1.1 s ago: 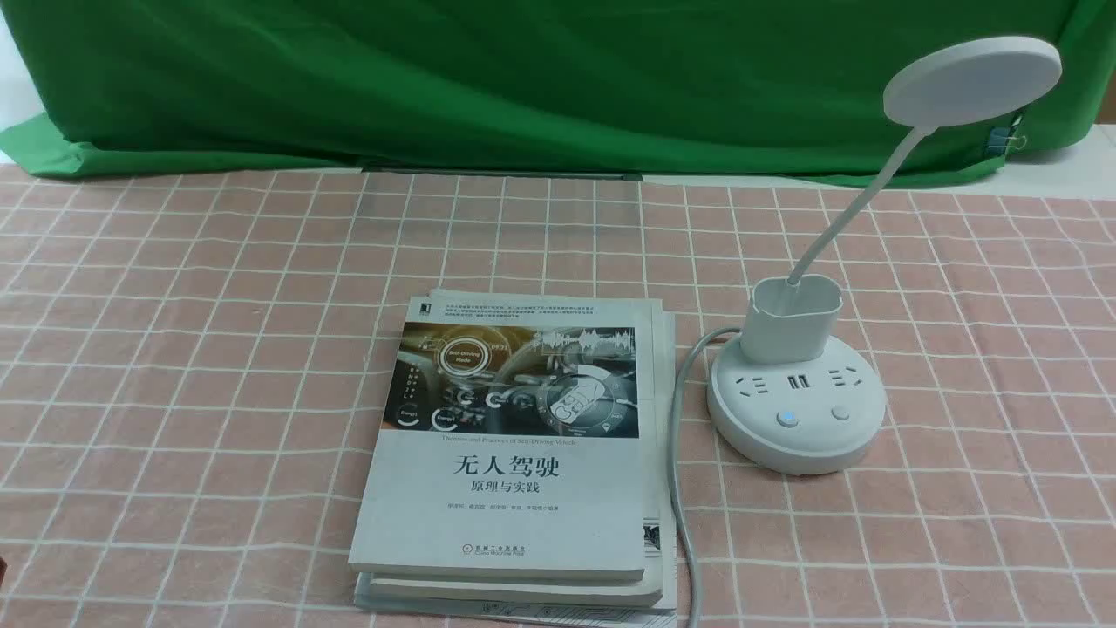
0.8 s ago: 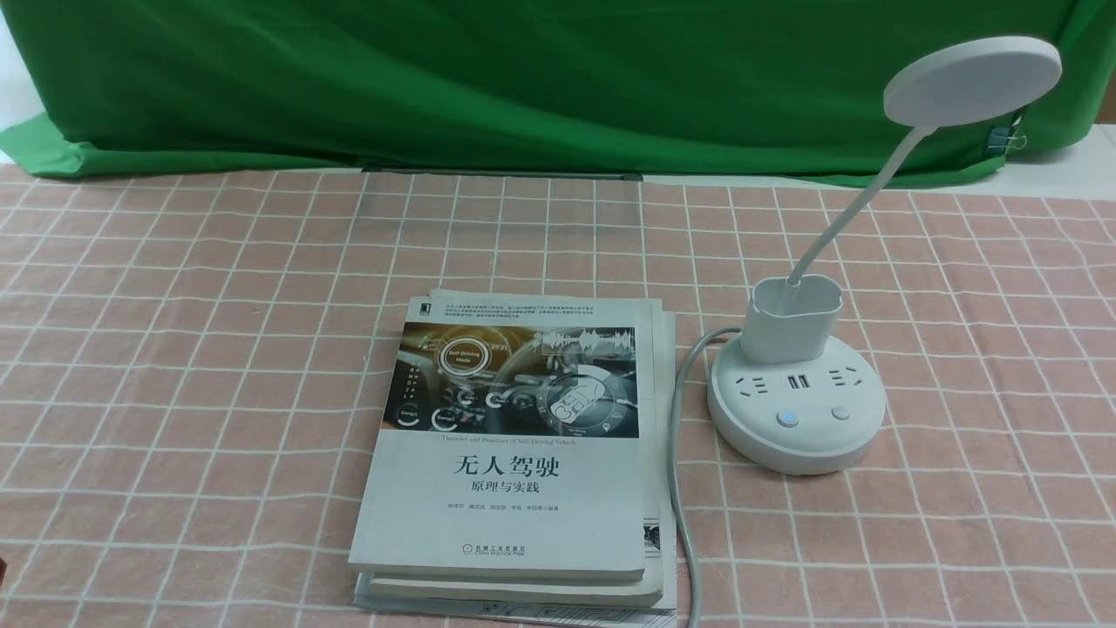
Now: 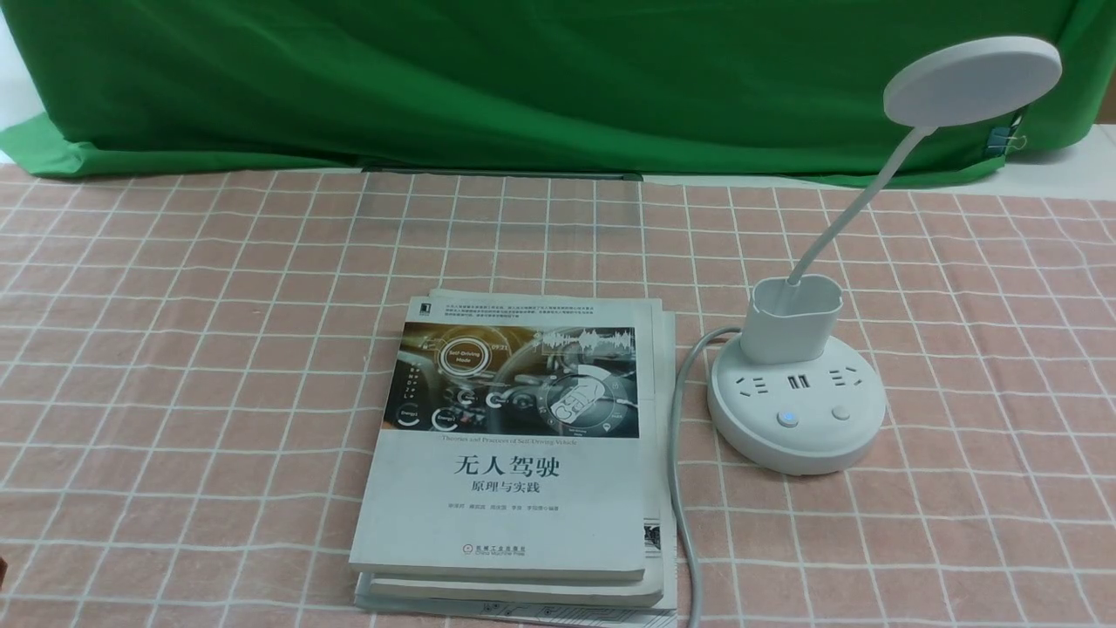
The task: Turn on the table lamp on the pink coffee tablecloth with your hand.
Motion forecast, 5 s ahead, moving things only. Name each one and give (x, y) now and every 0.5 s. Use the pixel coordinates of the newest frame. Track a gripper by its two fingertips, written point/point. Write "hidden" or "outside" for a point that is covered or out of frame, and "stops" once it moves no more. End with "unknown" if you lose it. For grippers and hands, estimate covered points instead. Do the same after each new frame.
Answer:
robot's right gripper: outside outside outside outside (1003, 502)/(1007, 502) (863, 423)/(867, 423) (840, 394)/(843, 393) (841, 400)/(844, 399) (921, 414)/(925, 413) (1039, 521)/(1045, 520) outside

